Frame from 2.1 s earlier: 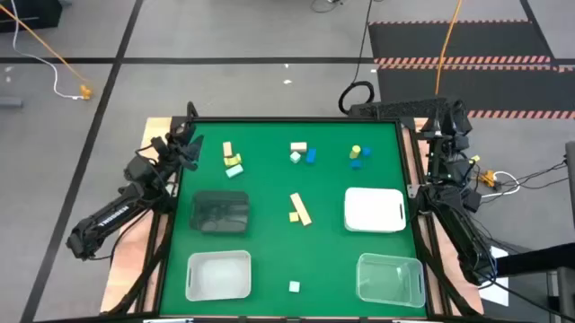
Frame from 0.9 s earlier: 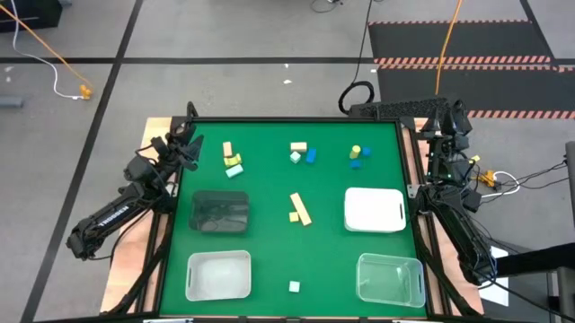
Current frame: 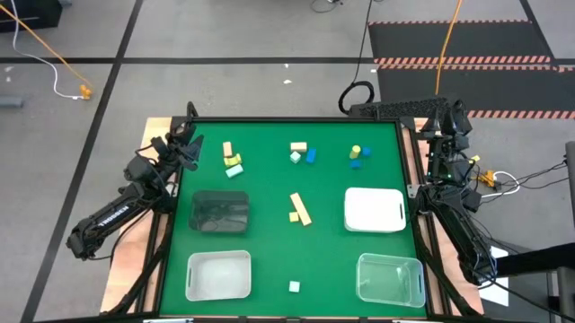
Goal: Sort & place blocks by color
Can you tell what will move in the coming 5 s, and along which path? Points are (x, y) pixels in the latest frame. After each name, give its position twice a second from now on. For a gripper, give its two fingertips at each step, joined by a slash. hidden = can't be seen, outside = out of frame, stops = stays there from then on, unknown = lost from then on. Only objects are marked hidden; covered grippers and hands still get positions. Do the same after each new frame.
robot's right gripper: (434, 109)/(446, 111) (434, 109)/(446, 111) (434, 109)/(446, 111) (434, 109)/(446, 111) (428, 110)/(435, 111) (422, 112)/(423, 113) (422, 112)/(419, 111) (410, 98)/(414, 96) (370, 107)/(378, 101) (354, 139)/(364, 131) (351, 143)/(363, 141)

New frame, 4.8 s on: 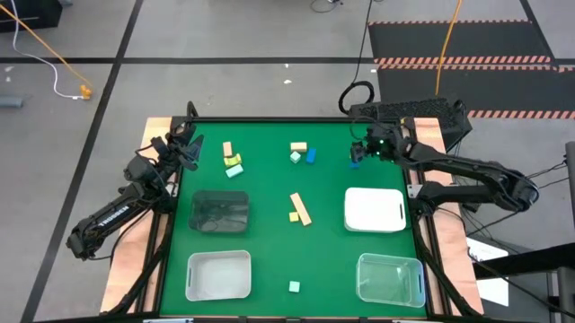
yellow cylinder block: hidden hidden hidden hidden (333, 149) (336, 194) (349, 215) (363, 215) stops
robot's left gripper: (197, 127)/(204, 135) (197, 127)/(204, 135) (197, 127)/(204, 135) (197, 127)/(204, 135) (197, 127)/(204, 135) (197, 127)/(204, 135) (197, 127)/(204, 135) (197, 127)/(204, 135) (197, 127)/(204, 135) (197, 127)/(203, 135) (177, 119)/(180, 130)
robot's right gripper: (351, 142)/(362, 138) (349, 147)/(360, 144) (345, 150)/(355, 148) (347, 151)/(352, 150) (332, 143)/(335, 142) (332, 198)/(333, 196) (352, 231)/(354, 228) (361, 208)/(364, 205) (367, 211)/(371, 204) (362, 211)/(367, 203) (345, 180)/(351, 172)

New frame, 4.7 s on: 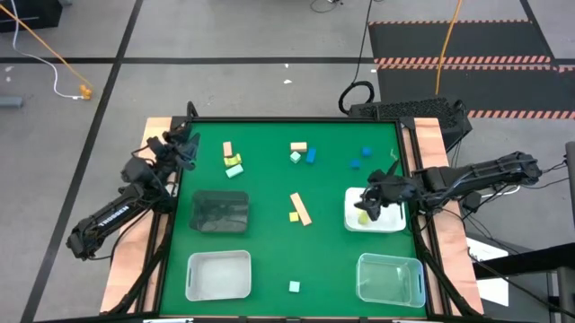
short wooden block: (227, 149) (227, 149) (227, 149) (227, 149) hidden (227, 149) hidden (226, 129) (226, 129) (226, 129) hidden
yellow arch block: (233, 160) (233, 160) (233, 160) (233, 160) (233, 160) (233, 160) (234, 159) (242, 157) stops
robot's left gripper: (193, 124)/(199, 134) (170, 118)/(171, 130) (193, 112)/(199, 119) (221, 128)/(233, 137) (220, 145)/(232, 155) (220, 155)/(232, 164) (224, 157)/(233, 164) (230, 165)/(232, 166) (231, 161)/(233, 162) (219, 143)/(229, 142) (217, 139)/(229, 136)
robot's right gripper: (353, 204)/(358, 196) (346, 161)/(354, 154) (356, 129)/(365, 125) (353, 127)/(363, 124) (346, 132)/(357, 128) stops

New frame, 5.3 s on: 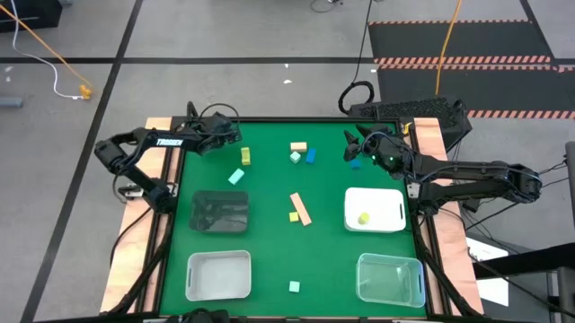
short wooden block: hidden hidden hidden hidden hidden (279, 140) (287, 149) (298, 162) (300, 162) (309, 166) (344, 215)
robot's left gripper: (220, 138)/(231, 135) (222, 135)/(233, 132) (224, 135)/(232, 134) (224, 133)/(230, 133) (256, 117)/(260, 118) (277, 134)/(279, 137) (286, 151)/(289, 154) (299, 165)/(302, 168) (301, 167)/(304, 170) (298, 172)/(303, 177) (282, 173)/(290, 177)
robot's right gripper: (345, 130)/(355, 126) (346, 128)/(357, 124) (347, 129)/(358, 125) (347, 130)/(358, 126) (335, 129)/(342, 125) (315, 136)/(320, 128) (303, 151)/(302, 145) (300, 166)/(298, 158) (300, 162)/(299, 159) (304, 161)/(305, 158) (339, 215)/(339, 213)

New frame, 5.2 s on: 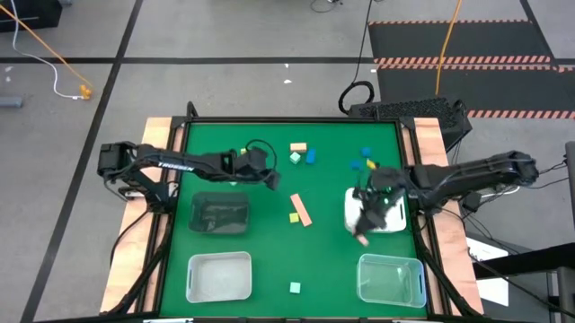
short wooden block: (358, 236) (389, 273) (388, 275) stops
yellow arch block: (245, 156) hidden hidden (244, 159) (244, 160) hidden hidden (271, 144) (285, 150) (288, 159) (288, 158)
robot's left gripper: (270, 172)/(279, 176) (253, 162)/(263, 165) (244, 153)/(255, 153) (239, 154)/(250, 154) (239, 161)/(250, 162) (240, 162)/(246, 163) (248, 153)/(254, 154) (275, 144)/(279, 144) (289, 149)/(291, 153) (291, 158)/(293, 164) (291, 155)/(293, 162)
robot's right gripper: (356, 240)/(356, 237) (387, 278)/(387, 274) (392, 286)/(393, 277) (391, 289)/(392, 275) (390, 291)/(390, 277) (396, 298)/(386, 286) (373, 245)/(360, 230) (352, 175)/(354, 158) (339, 154)/(342, 144) (331, 145)/(332, 142) (331, 146)/(332, 141)

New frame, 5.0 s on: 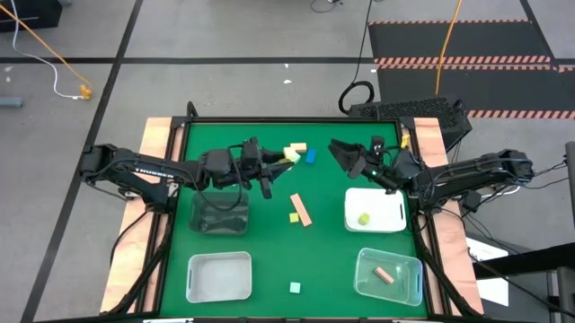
yellow arch block: (287, 158) (289, 159) (294, 167) (299, 173) (303, 175) (321, 182) (339, 189) (357, 197) (367, 204) hidden (380, 212)
robot's left gripper: (291, 155)/(293, 162) (291, 155)/(293, 161) (297, 166)/(299, 171) (301, 171)/(303, 176) (301, 166)/(303, 176) (299, 162)/(303, 173) (298, 159)/(303, 170) (296, 154)/(302, 164) (292, 163)/(298, 171) (267, 164)/(277, 170) (235, 164)/(247, 170)
robot's right gripper: (330, 148)/(331, 142) (314, 161)/(316, 147) (294, 174)/(294, 156) (292, 172)/(292, 162) (292, 171)/(292, 165) (300, 157)/(301, 152) (324, 167)/(325, 162) (349, 201)/(351, 197) (359, 213)/(362, 208) (358, 219)/(365, 207) (358, 219)/(364, 206)

